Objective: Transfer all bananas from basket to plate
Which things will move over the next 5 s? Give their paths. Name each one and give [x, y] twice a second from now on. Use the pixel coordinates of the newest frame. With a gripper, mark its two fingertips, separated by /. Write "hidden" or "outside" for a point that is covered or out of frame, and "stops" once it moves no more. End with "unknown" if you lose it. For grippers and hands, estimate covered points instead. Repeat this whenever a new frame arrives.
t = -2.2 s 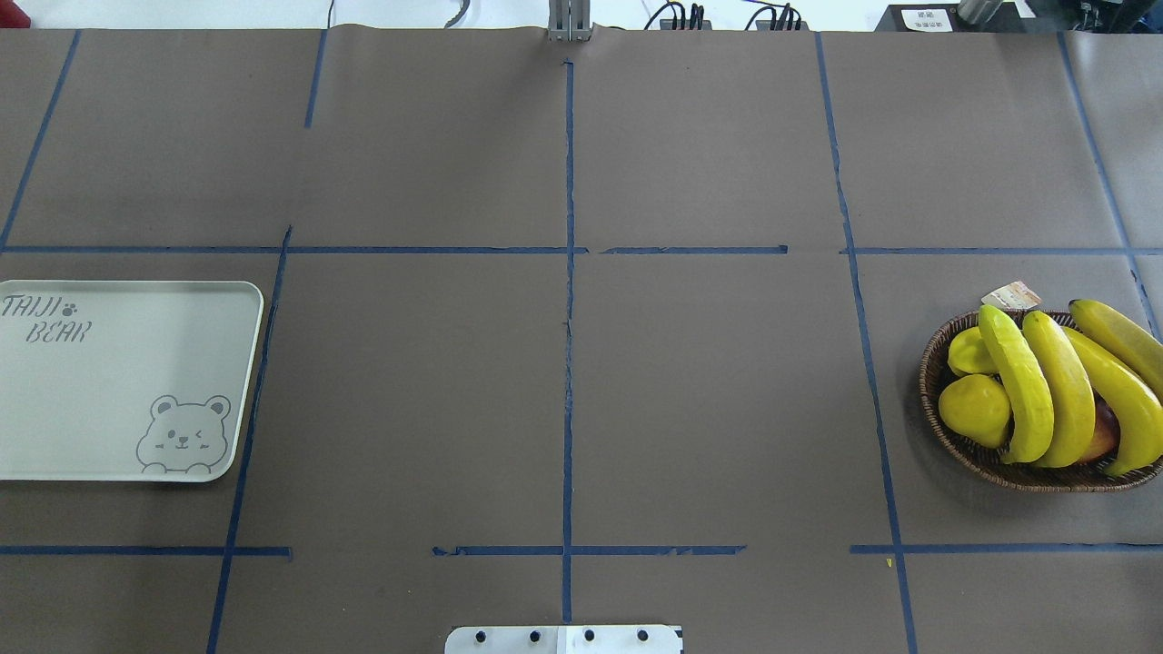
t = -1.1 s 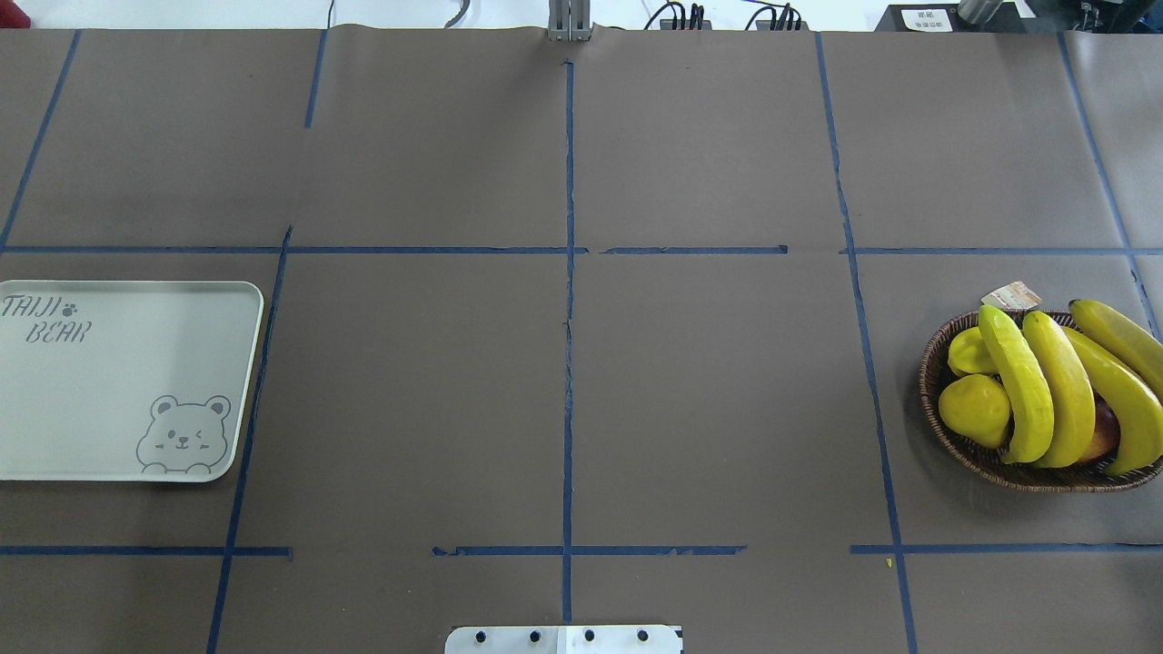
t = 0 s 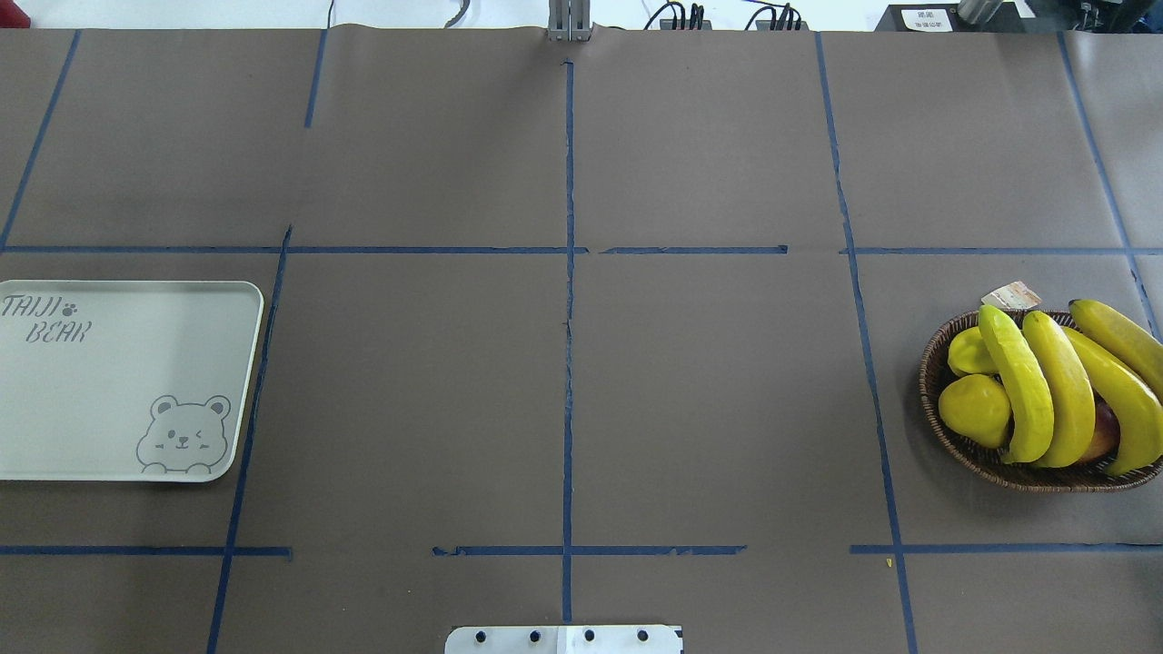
yellow banana with dark tip: [1125, 345] [1124, 345] [1123, 345] [1121, 343] [1120, 342] [1119, 340] [1118, 338] [1120, 332] [1125, 312] [1125, 265] [1125, 217]
robot's right gripper: outside outside [1161, 406]/outside [1154, 408]/outside [1151, 405]/outside [1151, 405]/outside [1146, 408]/outside [1142, 401]/outside outside outside outside

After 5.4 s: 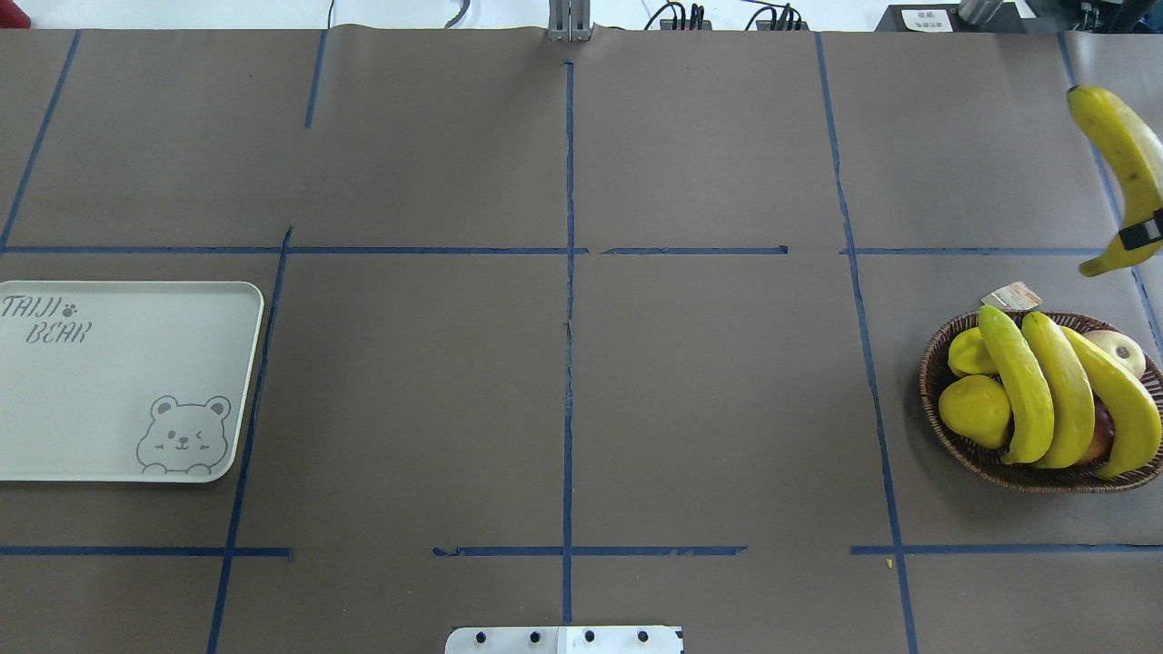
yellow banana with dark tip: [1125, 174] [933, 184] [789, 209] [704, 226] [639, 230] [583, 241] [559, 249] [547, 254] [545, 257] stops
robot's left gripper: outside outside [104, 202]/[163, 207] [235, 216]/[296, 211] [305, 207]/[371, 187] [413, 233]/[479, 203] [484, 240]/[549, 205] [505, 239]/[569, 203] [520, 251]/[573, 221] [534, 250]/[569, 232] [538, 249]/[562, 236]
robot's right gripper: [1116, 241]/[1138, 237] [927, 239]/[950, 238] [764, 279]/[790, 276] [697, 284]/[723, 282] [618, 296]/[645, 295] [560, 305]/[588, 306] [536, 317]/[563, 319] [525, 319]/[553, 321] stops

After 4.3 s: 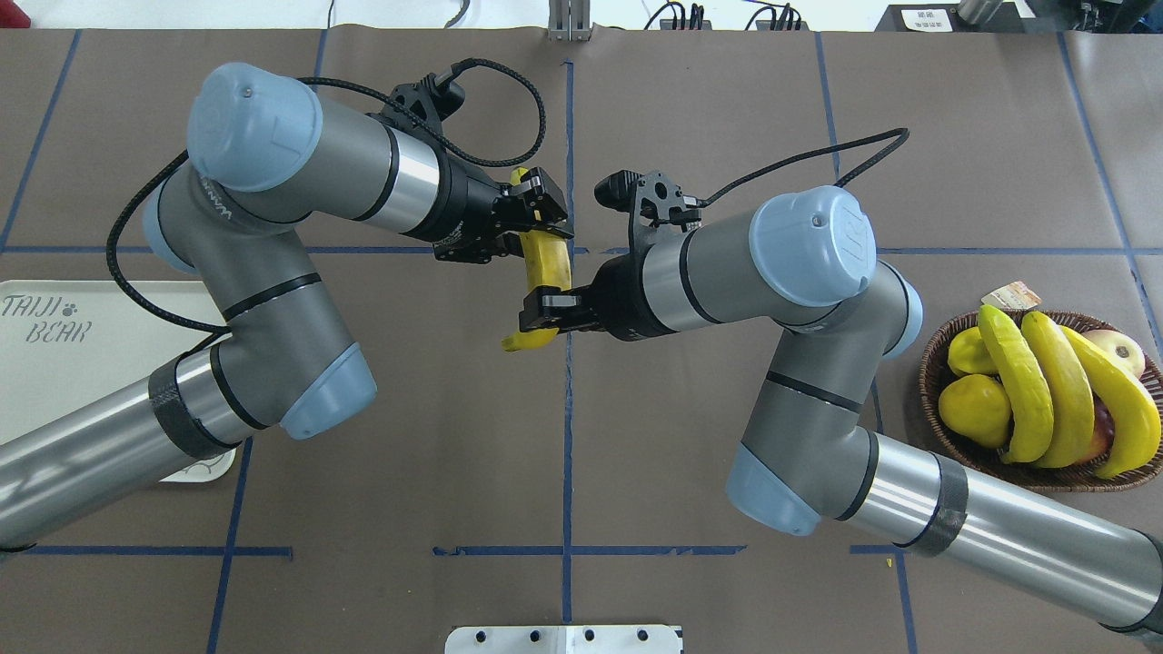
yellow banana with dark tip: [543, 260] [541, 262] [538, 263] [510, 261] [432, 239] [295, 214] [156, 239] [39, 321] [13, 346] stops
robot's left gripper: [533, 250]/[570, 231] [538, 249]/[564, 235] [538, 247]/[560, 235] [522, 247]/[544, 235] [438, 221]/[458, 209] [289, 176]/[308, 161] [128, 223]/[149, 211] [30, 293]/[53, 282] outside/[16, 318] outside/[12, 326] outside/[0, 291]
robot's right gripper: [521, 323]/[549, 325] [522, 324]/[549, 326] [507, 319]/[570, 326] [511, 305]/[578, 314] [550, 295]/[619, 307] [640, 283]/[713, 295] [776, 296]/[856, 292] [908, 307]/[985, 289] [944, 311]/[1019, 291] [946, 311]/[1021, 291] [989, 306]/[1066, 287]

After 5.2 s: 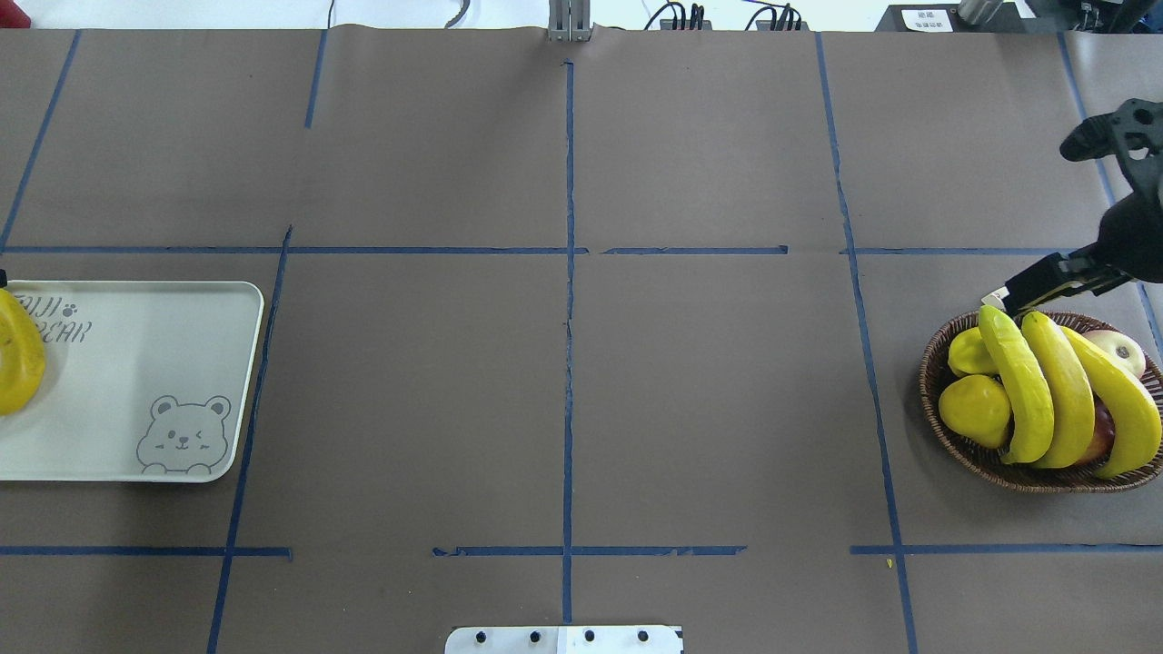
bright yellow banana: [1118, 400] [1118, 400] [1118, 400] [1118, 400] [1118, 400] [1117, 401] [1116, 402] [1122, 389] [1150, 315] [1126, 268] [1017, 208]
robot's left gripper: outside/[1, 275] outside/[13, 252] outside/[13, 252] outside/[12, 254] outside/[12, 254] outside/[13, 254] outside/[13, 254] outside/[14, 253] outside/[16, 251] outside/[27, 250] [14, 230]/[67, 213]
robot's right gripper: [1026, 316]/[1103, 295] [1113, 374]/outside [1132, 409]/outside [1132, 420]/outside [1109, 416]/[1154, 401] [1100, 421]/[1129, 411] [1105, 424]/[1124, 417] [1139, 398]/[1158, 392] outside [1118, 278]/[1137, 277] [1004, 231]/[1025, 228]

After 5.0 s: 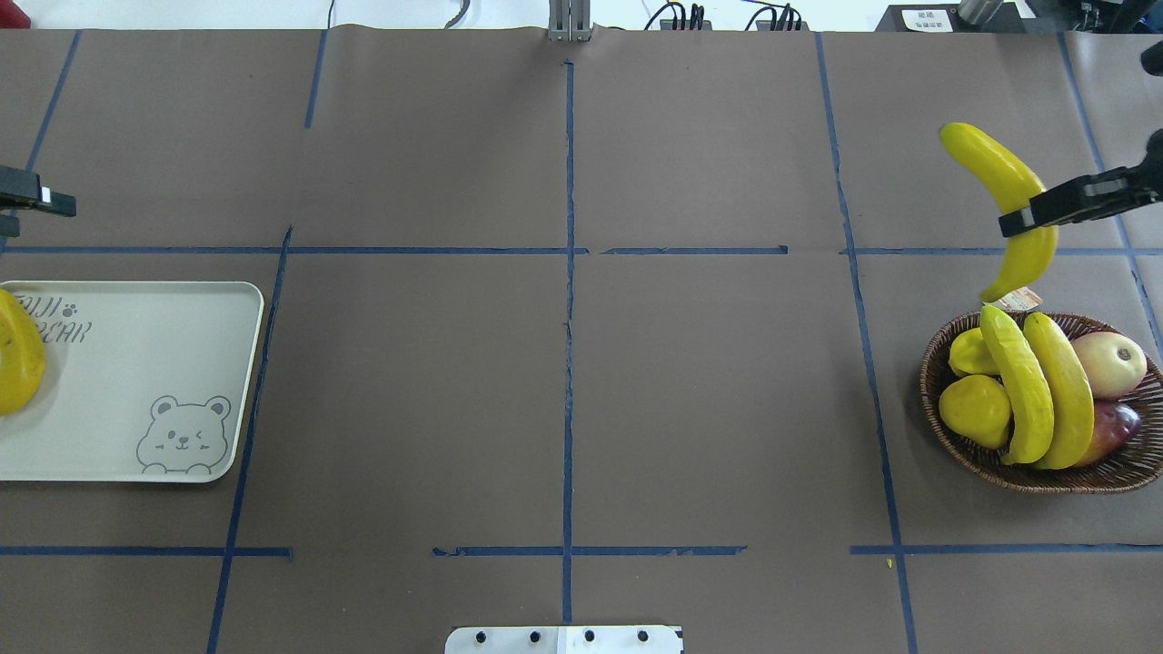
bright yellow banana: [1012, 205] [864, 220] [719, 235] [635, 258] [587, 277] [576, 283] [570, 287] [569, 287] [569, 287] [569, 289] [550, 290]
robot's left gripper: [17, 227]/[70, 209] [137, 181]/[185, 144] [288, 193]/[337, 143] [406, 213]/[455, 157] [473, 233]/[520, 170] [528, 246]/[570, 175] [544, 261]/[585, 193] [553, 256]/[586, 201] [558, 253]/[586, 208] [564, 245]/[583, 217] [555, 246]/[573, 220]
robot's right gripper: [998, 229]/[1019, 227] [825, 226]/[851, 226] [701, 257]/[729, 258] [616, 282]/[645, 283] [568, 304]/[597, 306] [555, 310]/[585, 311] [550, 313]/[580, 314] [550, 314]/[580, 315] [550, 314]/[579, 315] [535, 306]/[584, 316] [531, 290]/[602, 308]

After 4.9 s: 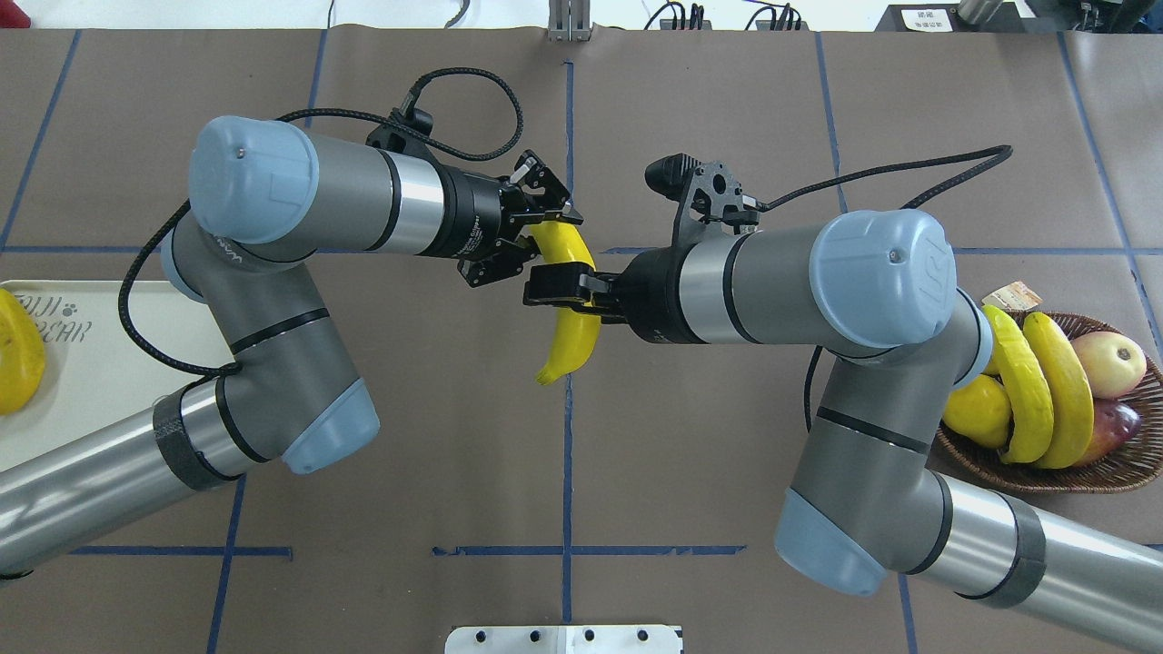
bright yellow banana: [571, 292] [483, 282] [395, 272] [282, 294] [164, 319] [59, 329] [42, 343] [35, 338] [49, 339] stops
robot's left gripper: [558, 246]/[576, 220] [524, 244]/[542, 219] [414, 213]/[434, 190] [286, 248]/[313, 232] [135, 268]/[167, 257] [64, 283]/[95, 267] [38, 302]/[62, 283] [16, 291]/[37, 271] [14, 293]/[33, 273] [4, 298]/[39, 262] [11, 292]/[61, 246]
robot's right gripper: [527, 294]/[599, 312] [558, 272]/[629, 293] [626, 251]/[694, 275] [716, 260]/[787, 270] [830, 288]/[904, 276] [958, 281]/[1028, 259] [1001, 280]/[1070, 255] [1003, 281]/[1072, 255] [1003, 280]/[1072, 255] [1009, 282]/[1078, 257] [1045, 292]/[1115, 264]

